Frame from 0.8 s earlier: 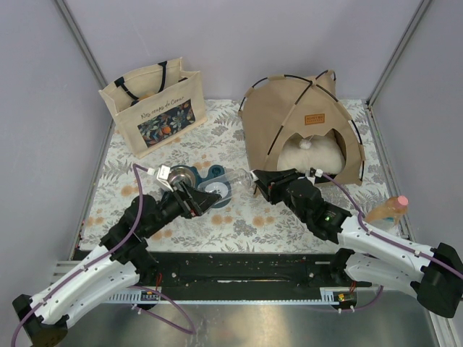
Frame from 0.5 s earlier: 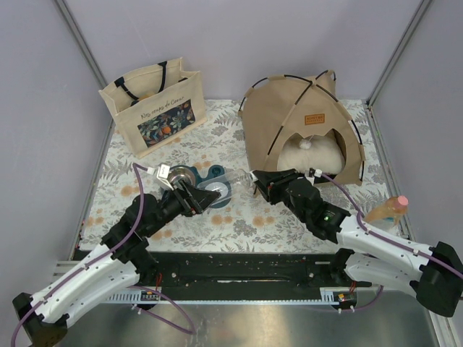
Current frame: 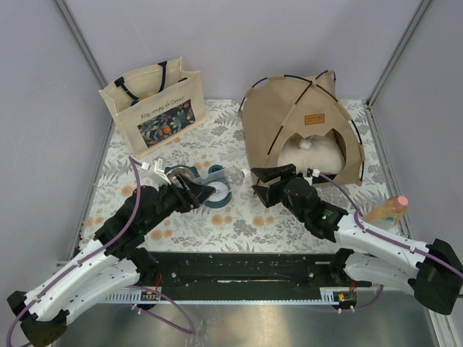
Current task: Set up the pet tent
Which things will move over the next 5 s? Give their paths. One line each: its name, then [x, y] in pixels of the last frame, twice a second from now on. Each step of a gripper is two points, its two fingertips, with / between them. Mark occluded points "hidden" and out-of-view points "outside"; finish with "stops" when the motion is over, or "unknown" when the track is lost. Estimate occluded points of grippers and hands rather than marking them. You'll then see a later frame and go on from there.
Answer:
clear plastic water bottle: [219, 181] [213, 163] [213, 160] [213, 156] stops
robot's left gripper: [202, 192]/[214, 188] [188, 168]/[209, 167] [192, 156]/[212, 158] [196, 157]/[216, 161] [200, 154]/[220, 158] [202, 150]/[222, 155] [199, 155]/[223, 160] [197, 145]/[222, 149] [171, 162]/[198, 162] [143, 202]/[168, 200] [122, 225]/[145, 226]
robot's right gripper: [254, 169]/[255, 185] [264, 184]/[274, 200] [277, 206]/[291, 218] [278, 207]/[292, 218] [278, 208]/[292, 219] [279, 209]/[292, 220] [279, 209]/[292, 220] [279, 209]/[293, 220] [289, 203]/[307, 212] [362, 194]/[386, 200] [424, 218]/[439, 224]

